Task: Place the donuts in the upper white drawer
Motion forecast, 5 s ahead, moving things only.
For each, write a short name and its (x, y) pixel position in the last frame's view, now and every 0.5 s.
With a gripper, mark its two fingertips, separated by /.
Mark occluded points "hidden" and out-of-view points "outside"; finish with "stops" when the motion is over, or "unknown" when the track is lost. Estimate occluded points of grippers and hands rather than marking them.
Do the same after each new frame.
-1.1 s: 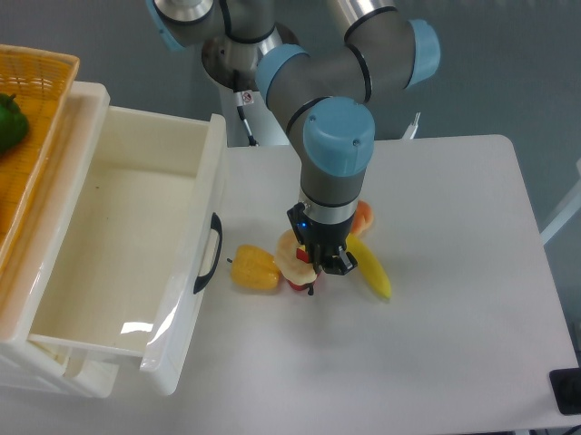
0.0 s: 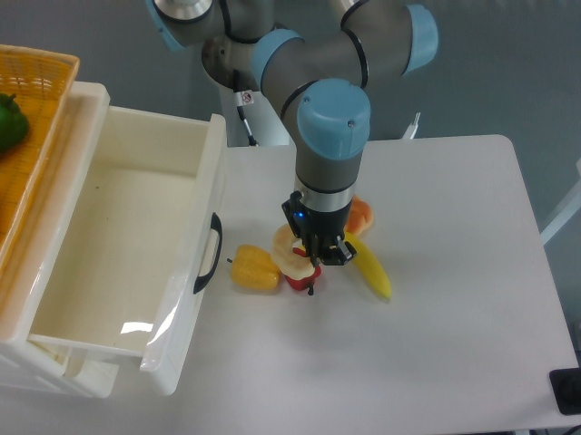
tan ring donut: (294, 252) (276, 242) (258, 233) (238, 213) (203, 193) (165, 186) (139, 184) (126, 181) (133, 203) (143, 265) (135, 285)
gripper: (320, 264)/(313, 257) (306, 253)/(299, 247) (280, 249)/(272, 243) (274, 220)/(264, 215) (228, 200)/(218, 195) (193, 197)/(182, 191) (170, 194)/(158, 188) (168, 198)/(144, 185) (177, 200)/(134, 177) (177, 199)/(134, 176) (201, 207)/(150, 183)

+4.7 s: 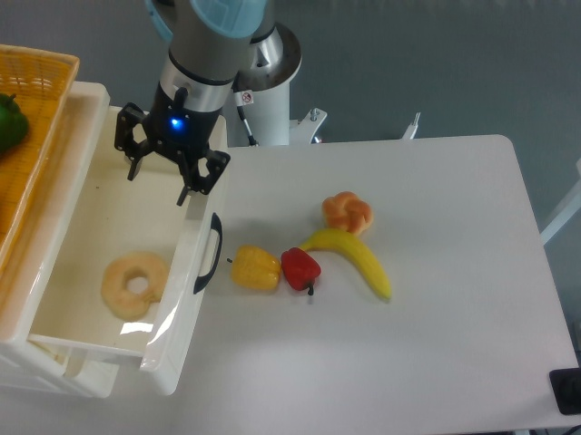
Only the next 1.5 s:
gripper: (178, 199)/(134, 176) (228, 218)/(174, 195) (268, 237)/(209, 215) (305, 263)/(249, 237)

